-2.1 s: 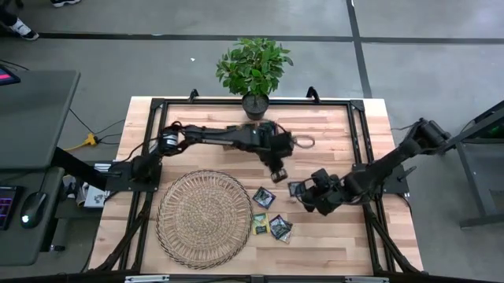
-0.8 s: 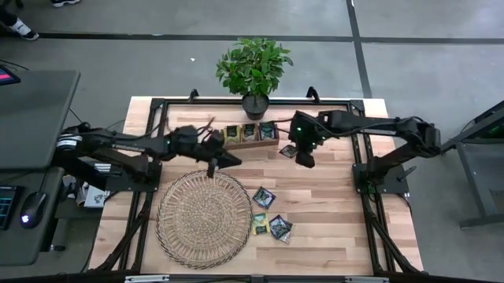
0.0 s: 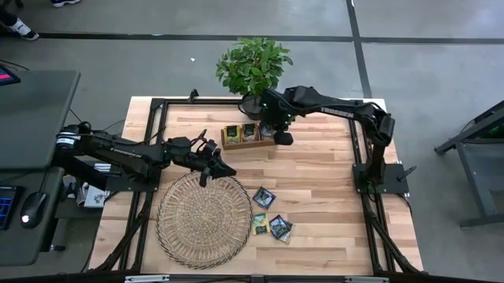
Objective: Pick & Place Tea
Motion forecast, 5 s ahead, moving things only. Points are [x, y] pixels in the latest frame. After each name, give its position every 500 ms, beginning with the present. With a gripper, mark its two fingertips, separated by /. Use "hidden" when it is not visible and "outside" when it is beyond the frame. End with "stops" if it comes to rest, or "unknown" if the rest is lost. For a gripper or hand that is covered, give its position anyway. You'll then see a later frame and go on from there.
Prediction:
robot's left gripper: [236, 173]/[236, 173] [236, 175]/[236, 175] [236, 176]/[235, 176] [235, 176]/[235, 176] [235, 177]/[235, 177] [235, 177]/[235, 178] [234, 179]/[234, 179] [234, 180]/[234, 180] [233, 179]/[233, 180] [236, 185]/[236, 185] [243, 189]/[243, 190]
robot's right gripper: [275, 128]/[275, 128] [273, 125]/[273, 125] [273, 124]/[273, 124] [273, 124]/[273, 124] [273, 125]/[273, 125] [275, 127]/[275, 126] [273, 132]/[275, 125] [271, 138]/[273, 131] [270, 159]/[271, 154] [269, 177]/[269, 176] [268, 197]/[268, 197]

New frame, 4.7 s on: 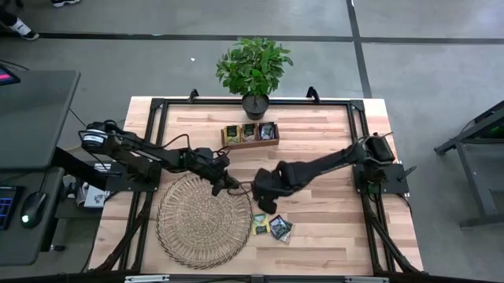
robot's left gripper: [240, 187]/[240, 187] [250, 190]/[250, 190] [255, 193]/[256, 194] [255, 191]/[256, 192] [255, 191]/[255, 192] [255, 191]/[255, 192] [255, 191]/[258, 194] stops
robot's right gripper: [271, 188]/[271, 188] [266, 199]/[266, 199] [271, 202]/[271, 202] [270, 202]/[270, 202] [272, 204]/[272, 204] [272, 204]/[272, 204] [273, 204]/[273, 204] [272, 203]/[272, 203] [268, 199]/[268, 199] stops

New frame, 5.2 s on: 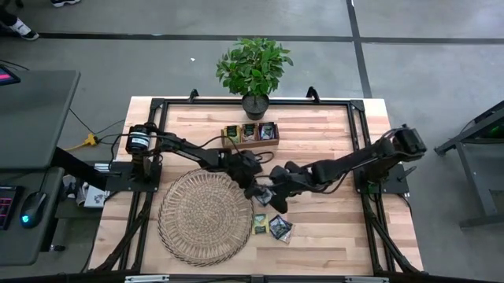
dark blue tea packet: [265, 196] [266, 194] [268, 192] [268, 192] [269, 192] [269, 191] [272, 182] [277, 158] [272, 137] [265, 133] [267, 132]
robot's left gripper: [262, 194]/[262, 194] [265, 191]/[265, 191] [267, 190]/[267, 190] [268, 191]/[268, 191] [268, 191]/[268, 191] [266, 189]/[266, 191] [252, 183]/[252, 190] [250, 181]/[250, 187] [250, 175]/[248, 179] stops
robot's right gripper: [270, 190]/[270, 190] [272, 191]/[274, 184] [270, 189]/[273, 179] [270, 188]/[271, 183] [271, 189]/[271, 188] [271, 189]/[271, 189] [276, 181]/[276, 181] [283, 155]/[283, 155] [280, 131]/[280, 131] [270, 131]/[270, 131] [272, 126]/[272, 126]

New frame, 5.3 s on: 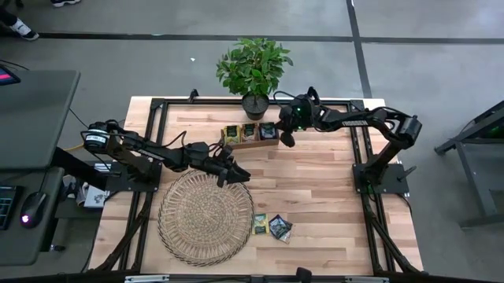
robot's left gripper: [251, 176]/[250, 180] [251, 177]/[250, 180] [250, 178]/[250, 181] [248, 186]/[249, 190] [262, 196]/[262, 201] [274, 218]/[276, 223] [276, 226]/[278, 232] [274, 222]/[277, 229] [273, 225]/[275, 232] stops
robot's right gripper: [273, 126]/[273, 126] [273, 129]/[274, 128] [271, 132]/[274, 124] [284, 164]/[283, 154] [296, 201]/[292, 190] [301, 226]/[299, 215] [293, 236]/[297, 228] [282, 247]/[286, 244] [290, 255]/[295, 252] [302, 272]/[304, 268] [289, 269]/[290, 268]

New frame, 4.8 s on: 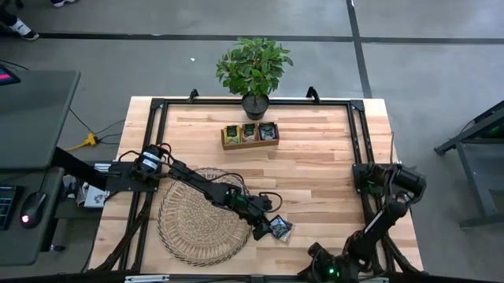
dark blue tea packet: [280, 227] [280, 227] [280, 227] [280, 227] [279, 226] [277, 226] [276, 225] [276, 223] [282, 225] [288, 233] [286, 225]
light brown tea packet: [284, 232] [284, 232] [284, 232] [284, 232] hidden hidden hidden hidden [286, 236] [287, 241] [289, 244]
robot's left gripper: [271, 226]/[273, 232] [271, 227]/[273, 233] [270, 227]/[273, 234] [271, 227]/[273, 234] [270, 227]/[273, 234] [270, 227]/[273, 234] [270, 227]/[273, 234] [270, 228]/[272, 234] [270, 228]/[273, 234] [271, 225]/[273, 231] [281, 211]/[280, 217]
robot's right gripper: [298, 279]/[299, 277] [285, 255]/[285, 255] [296, 262]/[296, 262] [297, 248]/[293, 241] [290, 230]/[285, 220] [287, 232]/[282, 223] [286, 231]/[282, 225] [285, 229]/[285, 228] [288, 222]/[288, 222] [296, 226]/[296, 226] [294, 224]/[294, 224]

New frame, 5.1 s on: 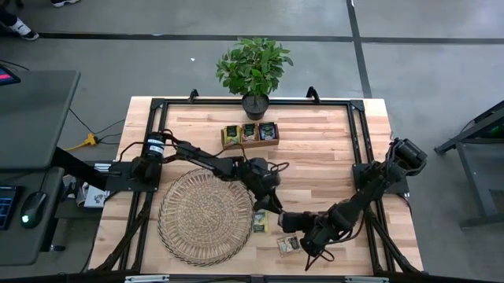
dark blue tea packet: [285, 222] [280, 221] [277, 220] [276, 219] [277, 217] [282, 206] [292, 183] [303, 161] [308, 143] [306, 135] [305, 134]
robot's left gripper: [282, 209]/[281, 214] [285, 209]/[283, 215] [281, 209]/[279, 216] [278, 214]/[277, 215] [279, 213]/[279, 213] [282, 210]/[282, 210] [291, 192]/[291, 192] [305, 164]/[305, 164] [306, 135]/[306, 135] [304, 132]/[304, 132] [303, 132]/[303, 132]
robot's right gripper: [292, 221]/[292, 221] [286, 219]/[286, 219] [285, 220]/[285, 220] [284, 216]/[284, 216] [283, 210]/[283, 209] [289, 218]/[290, 209] [298, 197]/[304, 189] [304, 175]/[311, 167] [321, 150]/[327, 141] [316, 145]/[320, 135] [306, 142]/[310, 132]

